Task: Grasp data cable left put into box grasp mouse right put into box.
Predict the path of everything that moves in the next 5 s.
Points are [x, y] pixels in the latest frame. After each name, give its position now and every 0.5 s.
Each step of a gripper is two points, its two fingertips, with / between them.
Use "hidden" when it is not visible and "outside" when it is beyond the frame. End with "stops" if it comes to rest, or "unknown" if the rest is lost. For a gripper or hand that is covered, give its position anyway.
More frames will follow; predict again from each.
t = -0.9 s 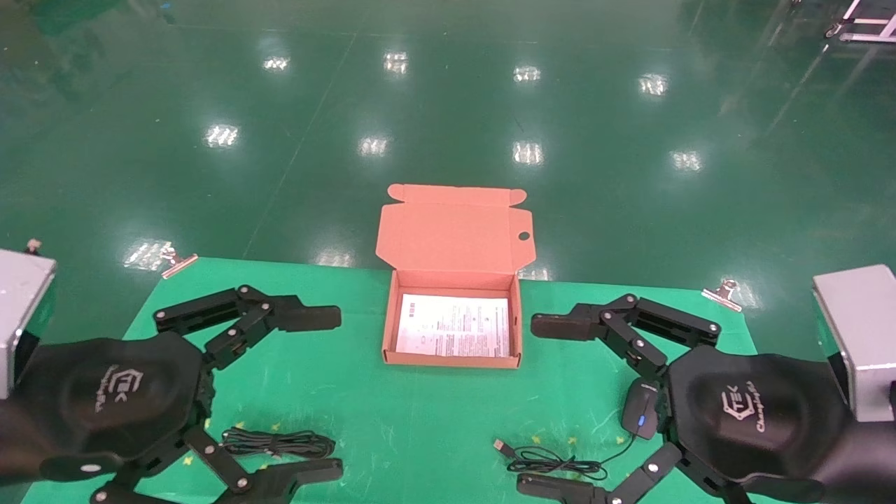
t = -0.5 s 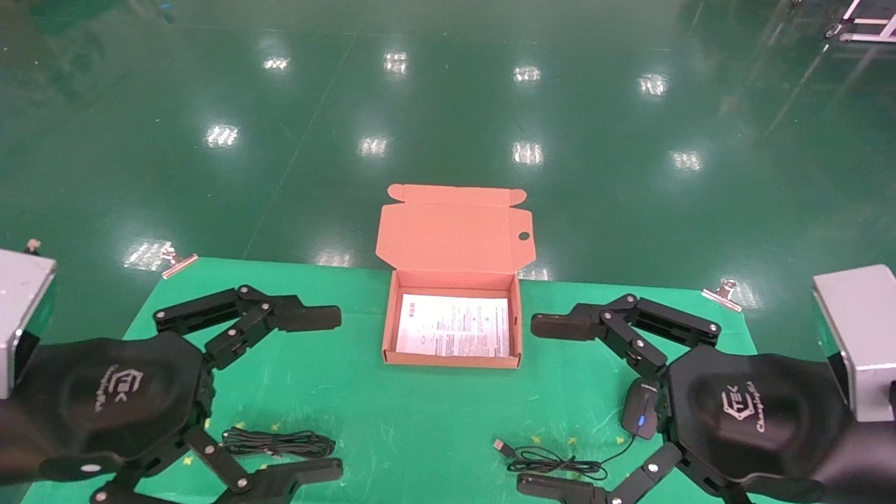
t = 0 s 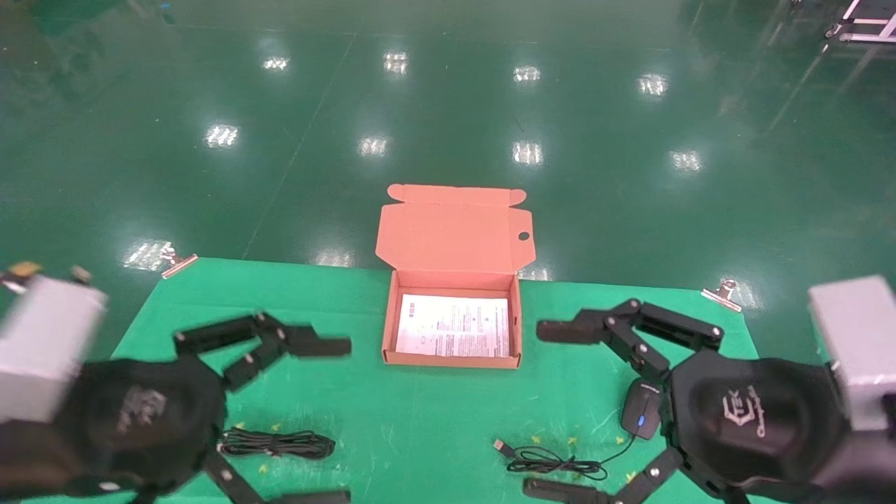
coiled black data cable: [277, 444] [277, 444] [277, 444] [277, 444] [277, 444] [277, 444] [277, 444] [277, 444] [275, 401] [273, 348] [301, 256]
black wired mouse: [643, 407] [643, 407] [643, 407] [643, 407] [643, 407] [643, 407] [643, 407] [643, 407] [647, 393] [652, 375] [563, 267]
robot's left gripper: [338, 493]/[343, 375] outside/[333, 428] [277, 488]/[300, 419] [268, 491]/[288, 429] [276, 490]/[286, 431] [276, 480]/[281, 425] [276, 476]/[280, 424] [279, 470]/[282, 432] [282, 458]/[283, 442] [277, 394]/[277, 386] [303, 271]/[303, 264]
robot's right gripper: [546, 481]/[549, 364] outside/[567, 443] outside/[615, 460] outside/[606, 453] outside/[581, 457] outside/[576, 447] [592, 497]/[575, 441] [588, 494]/[575, 449] [582, 481]/[576, 461] [591, 399]/[590, 393] [565, 215]/[566, 210]

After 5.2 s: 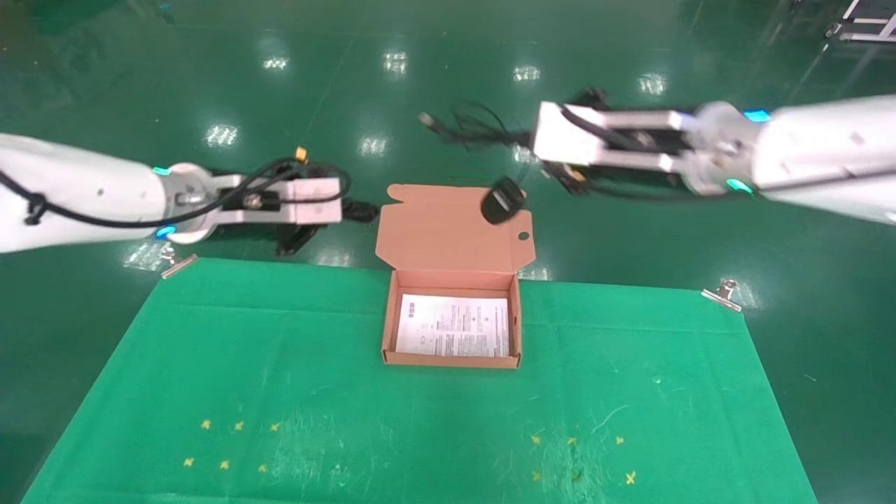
coiled black data cable: [321, 209] [318, 174] [279, 202] [251, 218] [252, 218] [265, 223] [332, 244] [413, 279] [450, 305] [454, 316] [456, 326]
black wired mouse: [503, 200] [484, 199] [460, 238] [433, 299] [426, 332] [421, 338] [431, 340] stops
robot's left gripper: [316, 231]/[316, 224] [313, 198]/[313, 191] [271, 224]/[271, 216] [249, 234]/[249, 227] [249, 234]/[249, 227] [256, 238]/[256, 231] [327, 257]/[327, 250] [410, 289]/[410, 283] [440, 308]/[441, 301] [434, 308]/[436, 298] [402, 245]/[404, 217]
robot's right gripper: [526, 159]/[527, 154] [477, 123]/[478, 118] [452, 174]/[453, 169] [421, 244]/[421, 240] [440, 286]/[441, 282] [451, 299]/[452, 294] [492, 286]/[495, 270] [564, 261]/[574, 224] [583, 267]/[598, 214] [584, 269]/[599, 213] [589, 231]/[604, 170]

